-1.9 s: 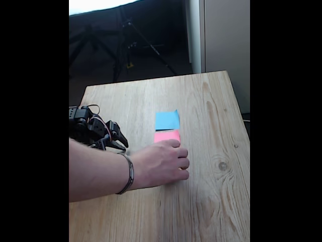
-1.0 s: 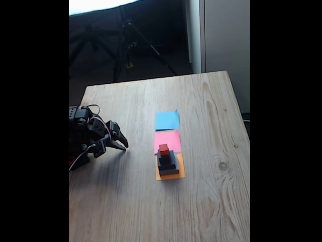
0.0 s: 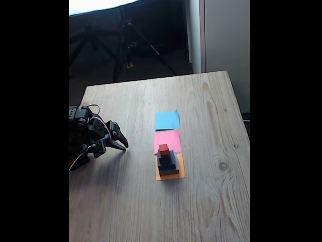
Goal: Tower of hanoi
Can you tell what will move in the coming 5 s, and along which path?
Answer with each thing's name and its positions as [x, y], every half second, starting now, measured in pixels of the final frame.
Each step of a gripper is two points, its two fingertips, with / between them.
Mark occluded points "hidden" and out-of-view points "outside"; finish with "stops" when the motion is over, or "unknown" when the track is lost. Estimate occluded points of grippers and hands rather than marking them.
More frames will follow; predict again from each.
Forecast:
black robot gripper: [125, 150]/[128, 147] [125, 150]/[128, 147] [125, 150]/[128, 147] [125, 150]/[128, 147] [125, 150]/[128, 147] [125, 150]/[128, 147] [126, 149]/[128, 146] [128, 146]/[131, 142] [128, 132]/[131, 126] [128, 129]/[134, 121] [137, 144]/[144, 128]

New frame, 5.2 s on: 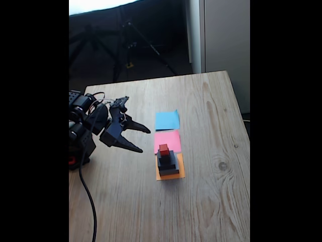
small red cube: [164, 150] [164, 150] [164, 150] [164, 150] [164, 149] [164, 149] [164, 148] [164, 147] [146, 122] [122, 90] [119, 95]
black robot gripper: [142, 152]/[150, 132] [153, 157]/[160, 137] [161, 159]/[166, 139] [164, 158]/[169, 138] [165, 155]/[169, 138] [165, 153]/[168, 139] [165, 153]/[167, 141] [165, 152]/[166, 143] [146, 127]/[147, 119] [122, 95]/[123, 89] [118, 100]/[120, 94]

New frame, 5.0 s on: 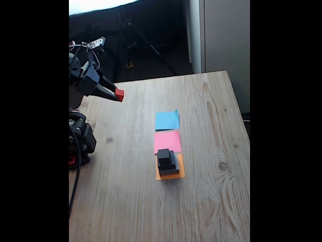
small red cube: [119, 95] [135, 118] [155, 129] [162, 131] [164, 137] [165, 140] stops
black robot gripper: [118, 100]/[120, 94] [134, 123]/[135, 116] [155, 133]/[156, 127] [163, 135]/[163, 129] [165, 141]/[164, 134] [166, 144]/[165, 135] [166, 144]/[165, 133] [168, 137]/[167, 126] [151, 114]/[150, 108] [127, 93]/[127, 90] [115, 89]/[116, 85]

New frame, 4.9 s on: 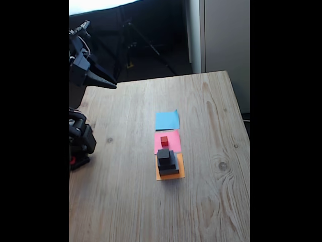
black robot gripper: [116, 87]/[117, 84] [112, 96]/[113, 93] [125, 126]/[127, 121] [145, 148]/[148, 141] [147, 144]/[151, 132] [155, 154]/[158, 132] [160, 160]/[164, 132] [162, 160]/[165, 134] [164, 161]/[167, 136] [165, 162]/[167, 139] [165, 162]/[167, 142]

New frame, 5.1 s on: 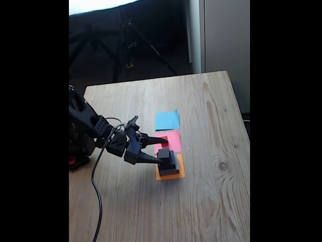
small black cube: [164, 156] [164, 155] [165, 153] [167, 150] [171, 144] [156, 120] [128, 85] [124, 80] [136, 96] [147, 111] [157, 115]
black robot gripper: [165, 162]/[168, 142] [165, 160]/[168, 147] [165, 159]/[167, 147] [167, 156]/[168, 144] [172, 150]/[173, 138] [157, 126]/[157, 115] [130, 91]/[129, 82] [126, 85]/[124, 77] [138, 100]/[136, 93] [150, 115]/[147, 108] [159, 119]/[156, 112]

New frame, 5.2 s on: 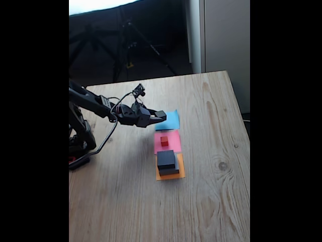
black robot gripper: [163, 120]/[159, 113] [167, 123]/[163, 116] [168, 123]/[164, 116] [168, 123]/[163, 115] [168, 116]/[162, 108] [162, 110]/[157, 104] [149, 103]/[147, 100] [129, 86]/[128, 83] [115, 87]/[115, 84] [115, 106]/[118, 99] [119, 118]/[124, 109]

